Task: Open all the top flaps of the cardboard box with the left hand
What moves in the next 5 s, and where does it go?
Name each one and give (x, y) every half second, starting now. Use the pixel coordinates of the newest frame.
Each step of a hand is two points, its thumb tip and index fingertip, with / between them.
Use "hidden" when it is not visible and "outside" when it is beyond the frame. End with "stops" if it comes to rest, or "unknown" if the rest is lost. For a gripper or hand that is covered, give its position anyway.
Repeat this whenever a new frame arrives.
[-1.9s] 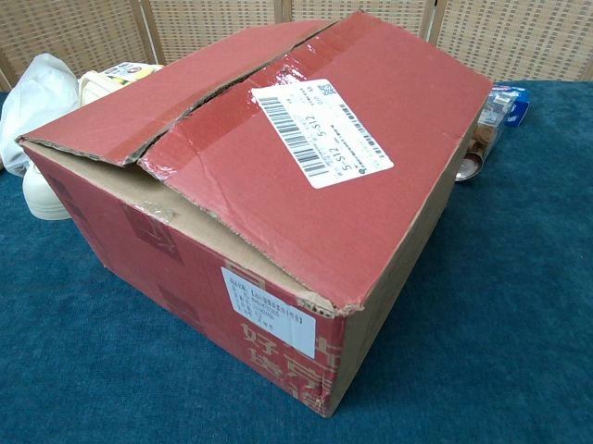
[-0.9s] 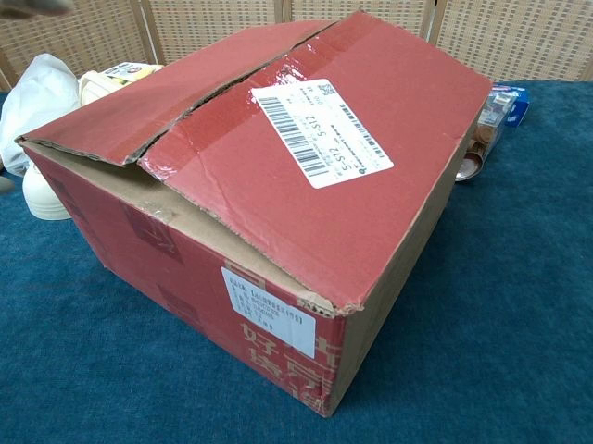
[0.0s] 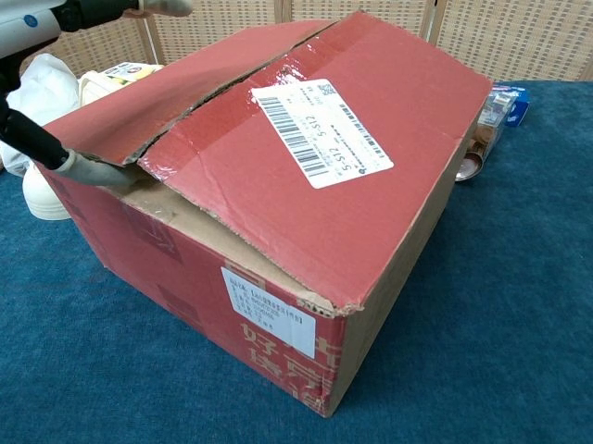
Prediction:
red cardboard box: (262, 196) (261, 192) (252, 185) (258, 192) (262, 194) (262, 195) (262, 195) (261, 192) (252, 185) stops
five-fingered robot hand: (132, 179)/(189, 8) (128, 142)/(185, 0) (22, 56)/(74, 0) outside outside (58, 127)/(110, 1) (128, 187)/(196, 5) (155, 151)/(218, 0) (89, 71)/(144, 0) outside outside

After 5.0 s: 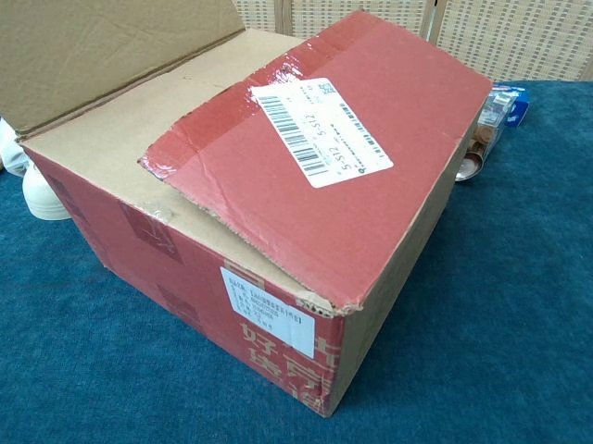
red cardboard box: (250, 185) (256, 194) (256, 194) (256, 194) (256, 194) (256, 194) (257, 191) (260, 189) (263, 187) (263, 190) (265, 194)
five-fingered robot hand: outside outside (59, 87)/(98, 22) (83, 109)/(112, 63) (136, 156)/(160, 113) (173, 148)/(212, 105) (214, 101)/(258, 51) (273, 61)/(317, 12) outside outside (496, 3)/(528, 0)

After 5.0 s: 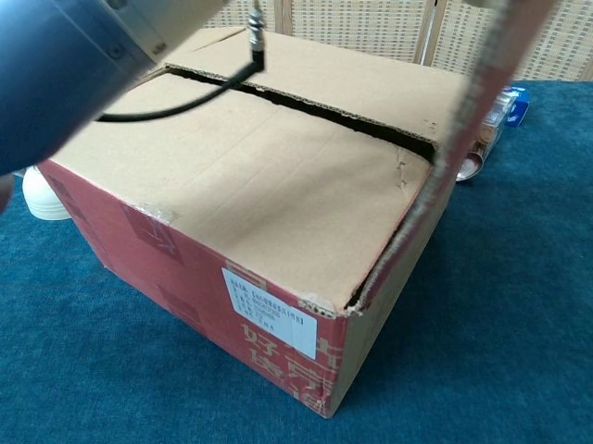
red cardboard box: (265, 194) (299, 218) (297, 220) (296, 220) (296, 220) (296, 220) (297, 216) (299, 213) (299, 212) (299, 212) (296, 220)
five-fingered robot hand: (496, 3)/(528, 0) (516, 66)/(528, 0) (357, 100)/(370, 0) (273, 100)/(275, 0) (267, 106)/(265, 0) (281, 100)/(276, 0) (290, 31)/(294, 0) outside outside outside outside

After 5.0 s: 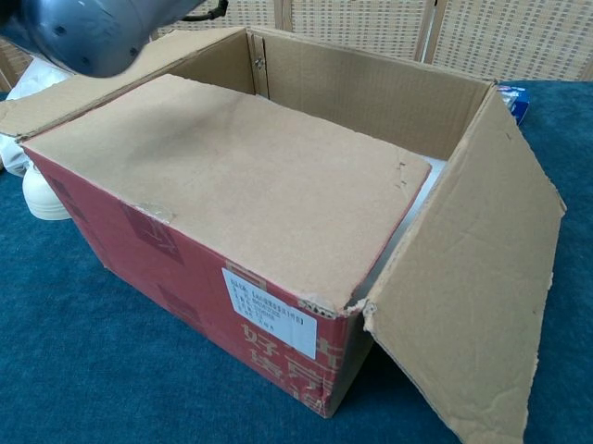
five-fingered robot hand: outside (295, 64)/(290, 27) (303, 85)/(299, 50) (320, 107)/(307, 77) (325, 117)/(301, 92) (324, 119)/(297, 97) (312, 115)/(285, 94) (287, 86)/(246, 78) (279, 47)/(250, 52) (288, 81)/(255, 68) (272, 96)/(237, 85)

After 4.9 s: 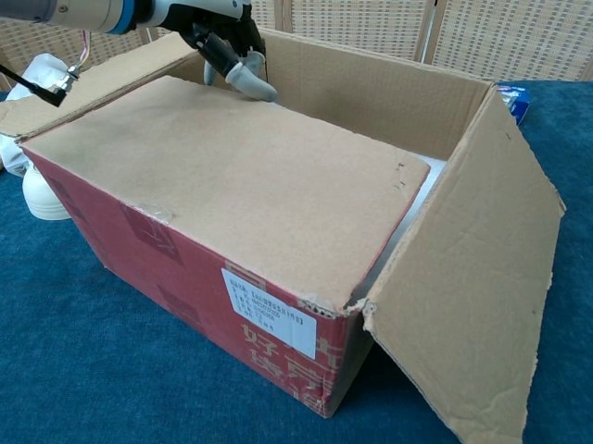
red cardboard box: (296, 220) (296, 221) (295, 220) (292, 212) (290, 210) (288, 208) (285, 208) (278, 208) stops
five-fingered robot hand: (274, 96)/(239, 85) (264, 94)/(228, 87) (245, 45)/(213, 37) (236, 0)/(204, 0) outside outside outside outside outside outside outside

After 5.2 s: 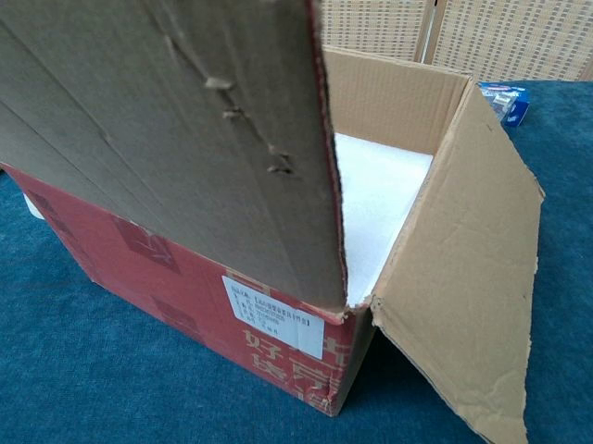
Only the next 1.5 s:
red cardboard box: (275, 211) (279, 222) (271, 233) (269, 236)
five-fingered robot hand: outside (14, 60)/(5, 104) (21, 50)/(12, 113) (17, 25)/(5, 60)

